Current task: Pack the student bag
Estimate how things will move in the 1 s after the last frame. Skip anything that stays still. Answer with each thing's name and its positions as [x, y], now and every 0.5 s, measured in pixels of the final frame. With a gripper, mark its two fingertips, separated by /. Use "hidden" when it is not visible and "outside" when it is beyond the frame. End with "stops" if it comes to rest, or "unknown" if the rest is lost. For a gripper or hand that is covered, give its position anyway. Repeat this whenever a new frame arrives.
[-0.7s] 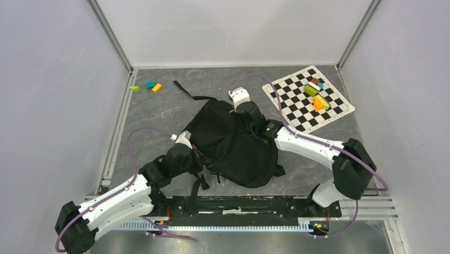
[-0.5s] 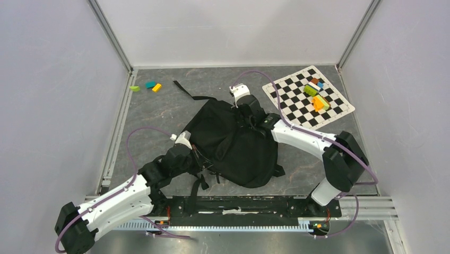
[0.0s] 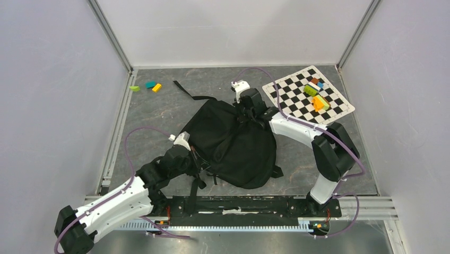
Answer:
robot's left gripper: [209, 165]/[209, 165] [193, 157]/[211, 156] [168, 127]/[187, 122]
robot's right gripper: [240, 111]/[240, 111] [240, 107]/[255, 96] [291, 107]/[311, 102]

